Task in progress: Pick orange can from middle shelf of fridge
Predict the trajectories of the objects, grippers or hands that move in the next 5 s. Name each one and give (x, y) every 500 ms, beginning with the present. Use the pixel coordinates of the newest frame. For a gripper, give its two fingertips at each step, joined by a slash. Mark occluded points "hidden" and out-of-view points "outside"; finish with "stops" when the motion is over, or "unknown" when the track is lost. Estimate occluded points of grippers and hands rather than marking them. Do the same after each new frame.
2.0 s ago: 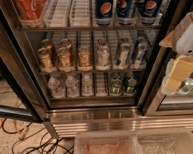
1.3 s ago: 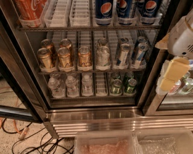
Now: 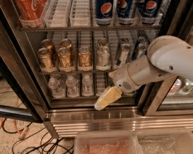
robot gripper with yellow fingers: (96, 107)/(109, 74) (96, 107)/(109, 74) (90, 106)/(105, 76) (83, 104)/(101, 77) (78, 100)/(99, 74) (74, 98)/(97, 72) (70, 99)/(94, 71) (70, 96)/(95, 69) (69, 91)/(96, 66) (68, 87)/(95, 64) (66, 87)/(93, 65)

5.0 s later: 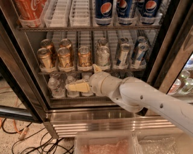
robot gripper with yellow fingers: (66, 87)/(93, 65) (65, 84)/(94, 64) (65, 82)/(95, 61) (67, 79)/(94, 59) (68, 76)/(93, 58) (68, 73)/(93, 57) (70, 72)/(94, 56) (71, 70)/(94, 55) (71, 67)/(94, 53) (74, 62)/(92, 52) (76, 59)/(91, 53)

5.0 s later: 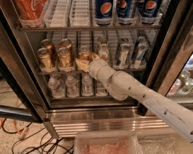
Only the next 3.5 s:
orange can: (85, 56) (84, 56) (84, 54) (84, 52) (84, 49) (89, 57) (94, 64) (102, 75)
robot gripper with yellow fingers: (76, 59)/(91, 53) (75, 59)/(90, 52) (75, 57)/(90, 51) (75, 55)/(91, 48) (75, 53)/(91, 46) (80, 61)/(96, 53) (85, 69)/(102, 61) (92, 78)/(109, 71)

